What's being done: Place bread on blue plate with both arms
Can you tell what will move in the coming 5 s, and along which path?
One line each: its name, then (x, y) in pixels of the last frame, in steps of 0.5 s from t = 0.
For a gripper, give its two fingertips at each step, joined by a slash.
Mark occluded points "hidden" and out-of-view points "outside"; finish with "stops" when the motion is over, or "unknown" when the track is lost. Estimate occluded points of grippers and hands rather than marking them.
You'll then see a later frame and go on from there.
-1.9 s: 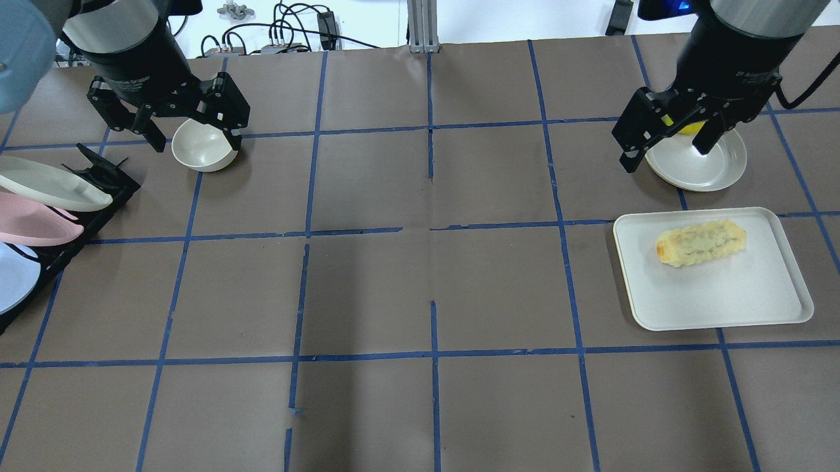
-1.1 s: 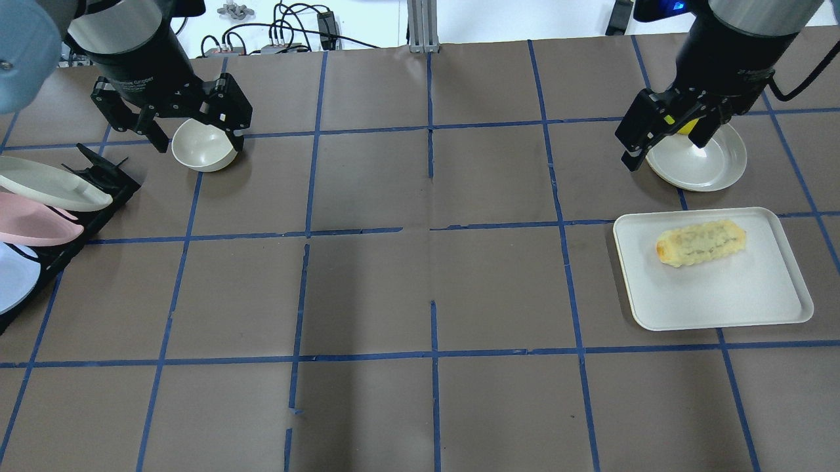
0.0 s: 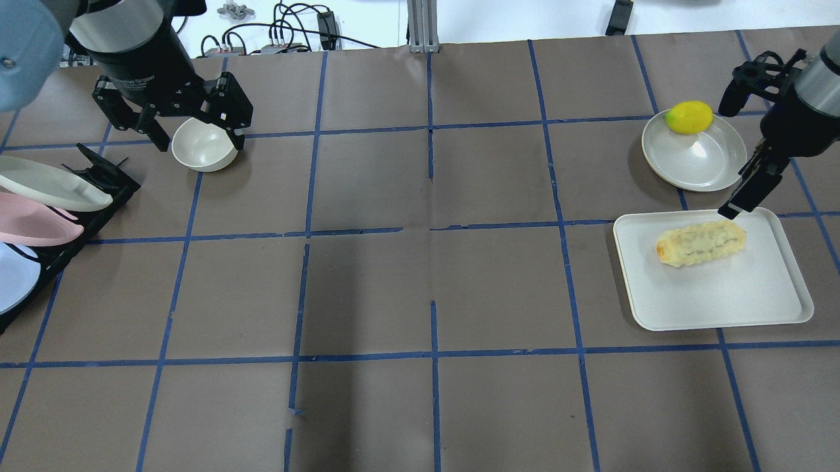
robot's left gripper: (170, 146)/(239, 145) (169, 146)/(239, 144) (170, 146)/(239, 145) (171, 149)/(240, 147) (176, 148)/(244, 145) (175, 150)/(243, 148) (80, 173)/(148, 174) outside outside outside outside
robot's right gripper: (725, 213)/(745, 177) (722, 213)/(731, 172) (715, 211)/(711, 169) (708, 221)/(702, 180) (689, 208)/(696, 165) (665, 169)/(686, 132) (659, 132)/(709, 104) (655, 165)/(698, 133) (739, 225)/(750, 178) (737, 230)/(732, 183) (713, 236)/(708, 192)

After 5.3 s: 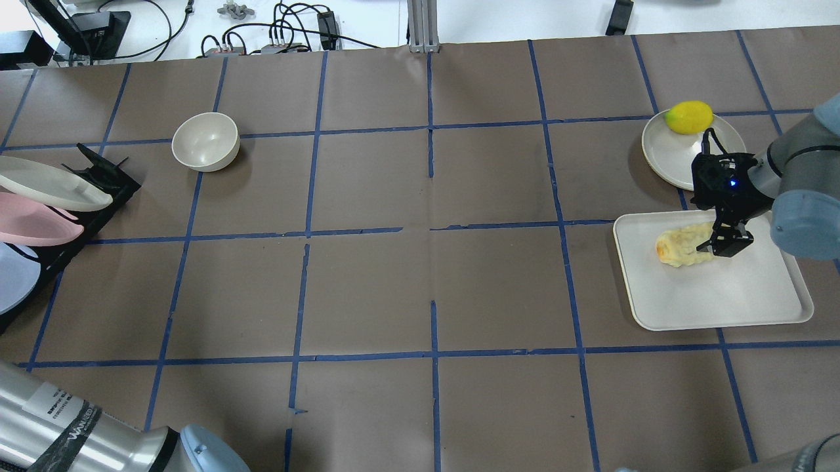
yellow bread: (701, 243) (701, 243) (701, 241) (711, 231) (712, 210) (690, 185) (631, 156) (604, 165) (574, 180) (519, 181) (464, 182)
blue plate: (3, 275) (1, 275) (0, 276) hidden hidden (18, 202) (222, 164) (354, 189) (406, 201) (408, 207) (409, 213)
robot's left gripper: outside outside outside outside outside outside (175, 150)/(177, 150) (313, 181)/(316, 180) (358, 203)/(361, 202) (348, 209)/(365, 204) (258, 189)/(307, 182)
robot's right gripper: (702, 247)/(697, 203) (695, 253)/(691, 210) (694, 248)/(692, 215) (705, 233)/(706, 224) (710, 214)/(712, 207) (680, 182)/(685, 174) (622, 152)/(631, 145) (594, 155)/(604, 150) (563, 168)/(574, 164) (509, 168)/(521, 165) (455, 166)/(466, 164)

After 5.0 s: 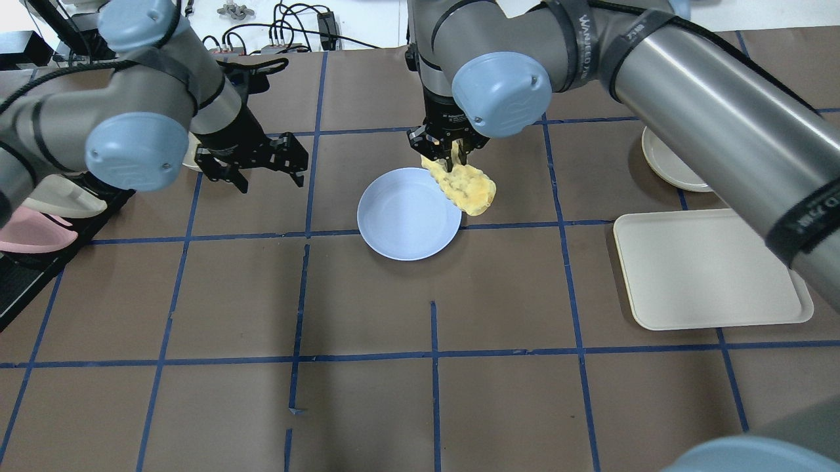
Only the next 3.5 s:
yellow bread: (459, 182) (429, 192) (415, 213) (423, 208) stops
robot's left gripper: (248, 188)/(299, 182) (187, 177)/(249, 177) (185, 174)/(250, 176) (186, 175)/(251, 177) stops
robot's right gripper: (450, 167)/(462, 164) (420, 177)/(432, 173) (407, 198)/(420, 194) (401, 208)/(428, 198) (425, 186)/(467, 167) (540, 173)/(592, 155) (615, 168)/(682, 157) (620, 173)/(690, 163)

